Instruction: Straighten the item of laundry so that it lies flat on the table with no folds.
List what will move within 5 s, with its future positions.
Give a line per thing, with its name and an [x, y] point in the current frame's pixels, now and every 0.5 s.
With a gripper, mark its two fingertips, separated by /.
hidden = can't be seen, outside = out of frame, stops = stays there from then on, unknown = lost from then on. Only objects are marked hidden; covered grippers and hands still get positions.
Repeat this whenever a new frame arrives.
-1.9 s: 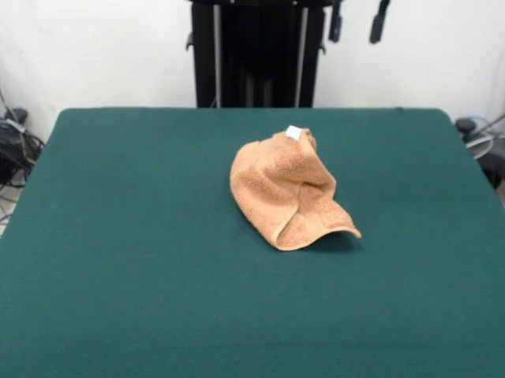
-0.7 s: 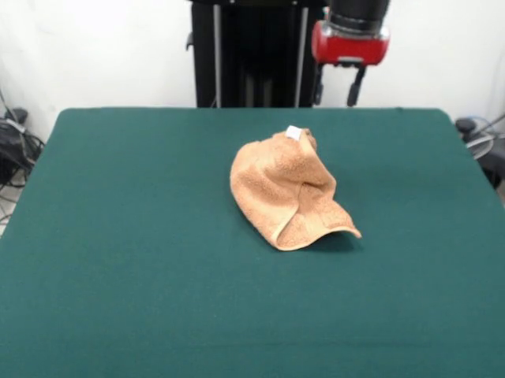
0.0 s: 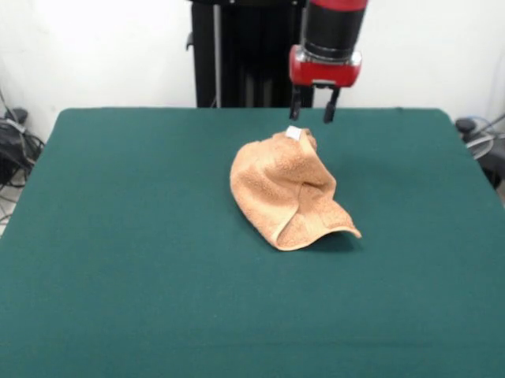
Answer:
gripper: [326, 119]/[301, 118] [321, 129]/[298, 128] [321, 135]/[299, 135] [326, 137]/[303, 136] [329, 137]/[306, 136] [331, 129]/[307, 128] [331, 133]/[307, 132] [333, 143]/[307, 142] [329, 142]/[303, 140] [313, 128]/[286, 126] [302, 116]/[274, 114]

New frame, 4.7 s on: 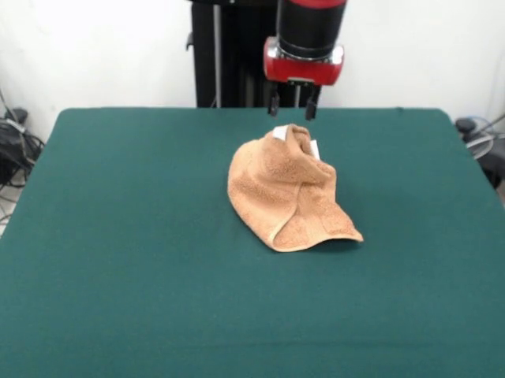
orange towel: [287, 191] [287, 191] [287, 191] [289, 192] [291, 192] [292, 192] [291, 192] [290, 192] [289, 193] [286, 189] [274, 174]
gripper: [307, 117]/[280, 115] [298, 117]/[271, 115] [296, 131]/[269, 129] [303, 143]/[277, 142] [314, 151]/[288, 150] [314, 152]/[288, 151] [309, 151]/[286, 150] [295, 151]/[294, 151] [294, 151]/[293, 151] [275, 137]/[274, 137] [265, 110]/[265, 110]

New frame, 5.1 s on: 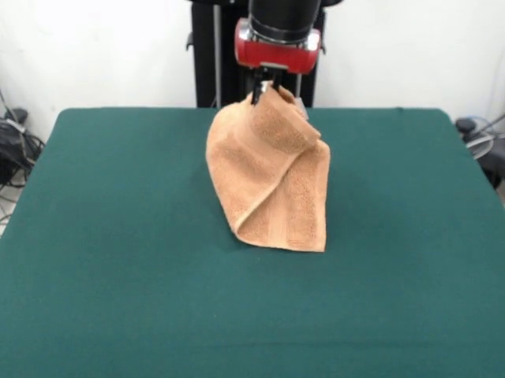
orange towel: [271, 170] [271, 145] [224, 138] [173, 131] [162, 124] [162, 101] [152, 81] [151, 108] [171, 134] [189, 147] [203, 150]
gripper: [266, 105]/[265, 105] [265, 82]/[265, 82] [220, 70]/[219, 70] [165, 62]/[164, 62] [161, 60]/[161, 60] [162, 32]/[162, 32] outside [140, 28]/[139, 28] [159, 60]/[158, 60] [188, 82]/[188, 82] [199, 85]/[199, 84]

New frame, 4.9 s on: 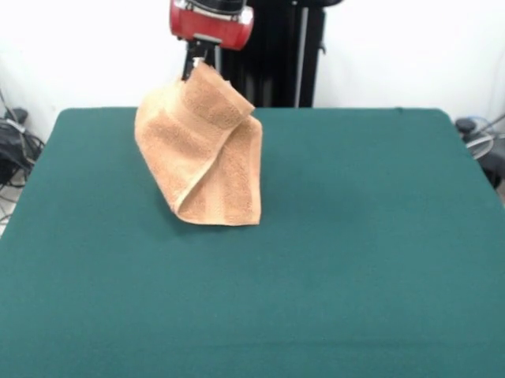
orange towel: [203, 149] [205, 154] [207, 168] [206, 174] [206, 178] stops
gripper: [198, 84]/[197, 84] [197, 91]/[197, 91] [199, 107]/[198, 107] [215, 115]/[188, 111] [211, 117]/[184, 113] [214, 120]/[187, 116] [228, 119]/[202, 117] [231, 117]/[206, 115] [231, 123]/[206, 121] [236, 127]/[211, 125] [226, 119]/[200, 116]

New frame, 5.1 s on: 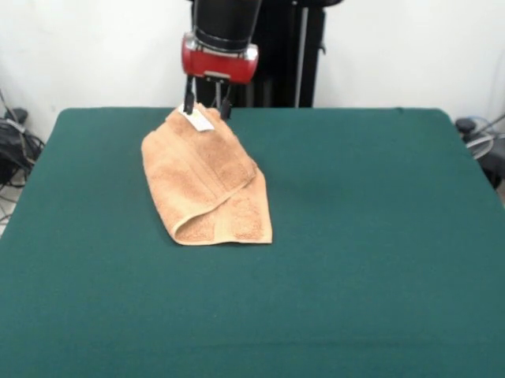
gripper: [223, 117]/[196, 114] [203, 114]/[176, 109] [209, 123]/[183, 119] [215, 128]/[189, 125] [221, 123]/[195, 121] [234, 112]/[208, 111] [256, 110]/[231, 110] [257, 100]/[233, 99] [232, 87]/[209, 83] [211, 87]/[186, 81] [218, 105]/[194, 99]

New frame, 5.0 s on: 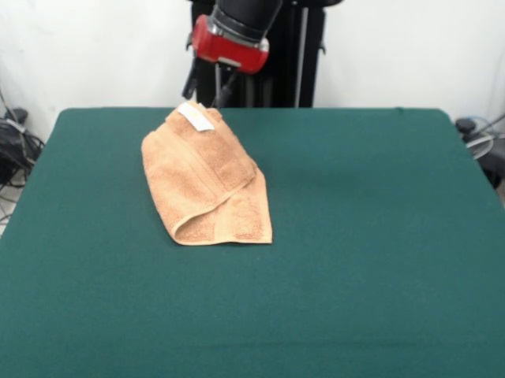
gripper: [219, 106]/[195, 100] [232, 114]/[208, 108] [232, 115]/[209, 110] [232, 129]/[209, 124] [227, 129]/[204, 124] [213, 124]/[190, 117] [206, 123]/[182, 115] [201, 122]/[183, 116] [189, 120]/[189, 119] [190, 120]/[189, 120] [185, 110]/[184, 110]

